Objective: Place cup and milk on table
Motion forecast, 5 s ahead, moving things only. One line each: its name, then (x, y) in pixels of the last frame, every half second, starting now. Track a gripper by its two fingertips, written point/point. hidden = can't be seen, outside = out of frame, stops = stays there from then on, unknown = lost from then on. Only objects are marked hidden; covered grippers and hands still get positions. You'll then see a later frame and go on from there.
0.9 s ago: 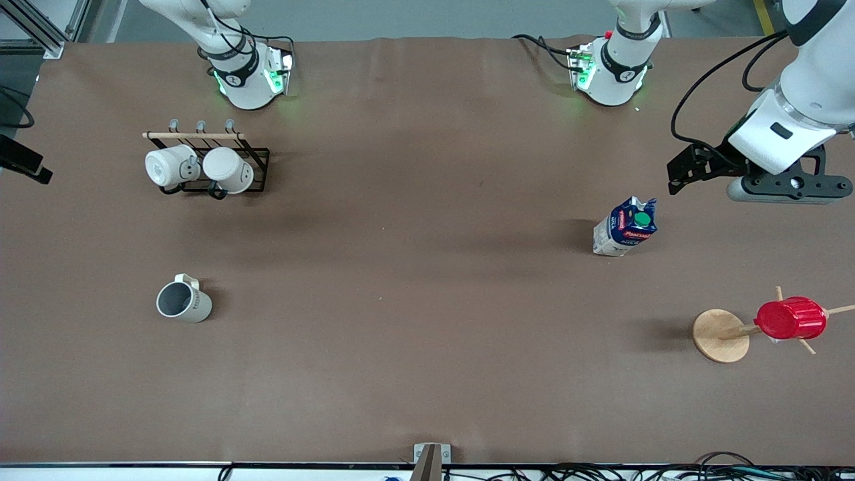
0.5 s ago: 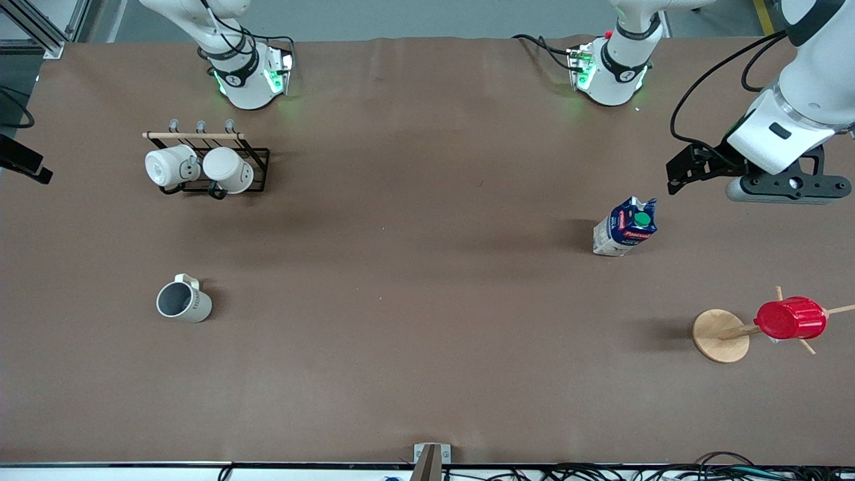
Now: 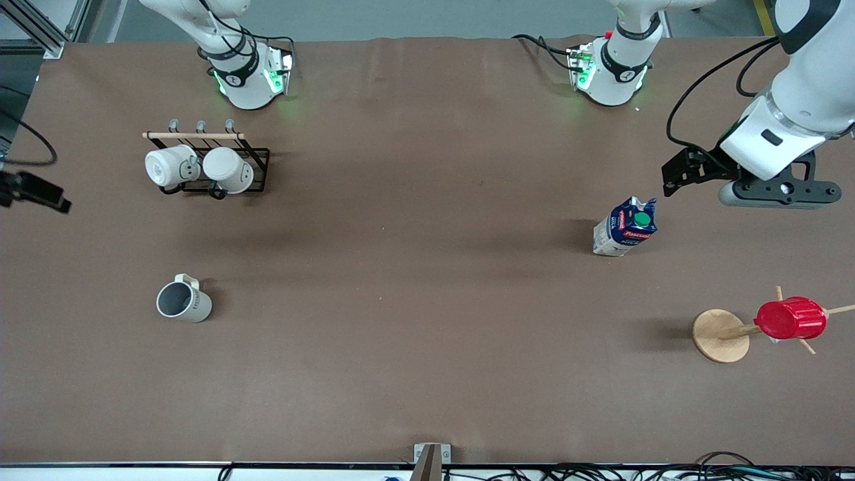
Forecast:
grey mug: (184, 299) (184, 299) (184, 299) (184, 299) (184, 299) (212, 298) (306, 282) (387, 266) (426, 251) (440, 247) (440, 247)
blue and white milk carton: (624, 227) (624, 227) (624, 227) (624, 227) (624, 227) (624, 227) (624, 229) (623, 245) (577, 258) (533, 250) (500, 245)
robot's left gripper: (667, 193)/(720, 195) (661, 211)/(710, 213) (646, 232)/(687, 232) (628, 230)/(665, 231) (622, 223)/(658, 225) (625, 222)/(648, 224) (630, 223)/(647, 225) (630, 237)/(648, 240) (585, 251)/(604, 253) (538, 244)/(556, 245) (498, 232)/(516, 232)
robot's right gripper: (14, 202)/(67, 208) (80, 280)/(124, 283) (129, 307)/(168, 304) (151, 304)/(176, 302) (167, 304)/(168, 303) (190, 302)/(192, 302) (286, 281)/(288, 281) (373, 261)/(374, 261) (412, 247)/(414, 247) (425, 240)/(429, 241) (404, 243)/(428, 251)

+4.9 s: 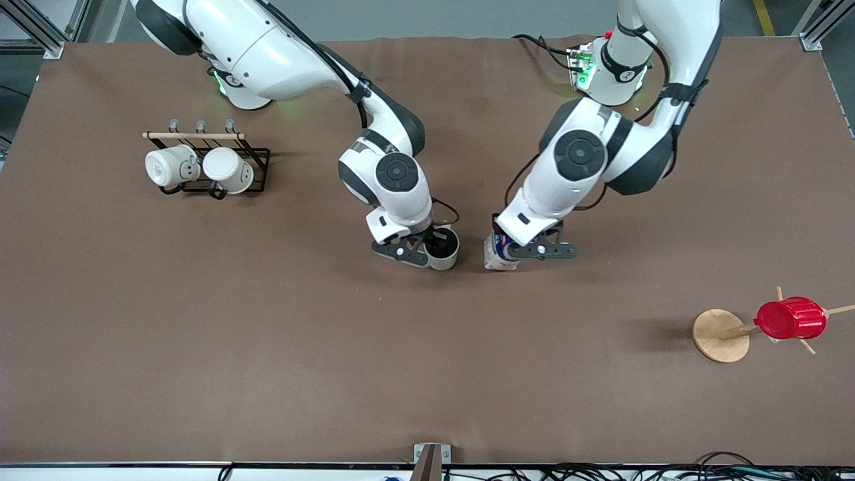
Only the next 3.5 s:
blue and white milk carton: (504, 244) (491, 248) (483, 250) stops
robot's left gripper: (508, 235)/(525, 236) (486, 239)/(503, 239) (479, 243)/(497, 243) (462, 241)/(501, 239) (485, 246)/(526, 245) (547, 234)/(593, 236) (598, 219)/(648, 221) (650, 200)/(705, 203)
robot's right gripper: (415, 242)/(432, 247) (341, 237)/(378, 253) (170, 240)/(217, 257) outside/(52, 219) outside/(18, 183) outside/(30, 183) outside/(37, 184) outside/(38, 184)

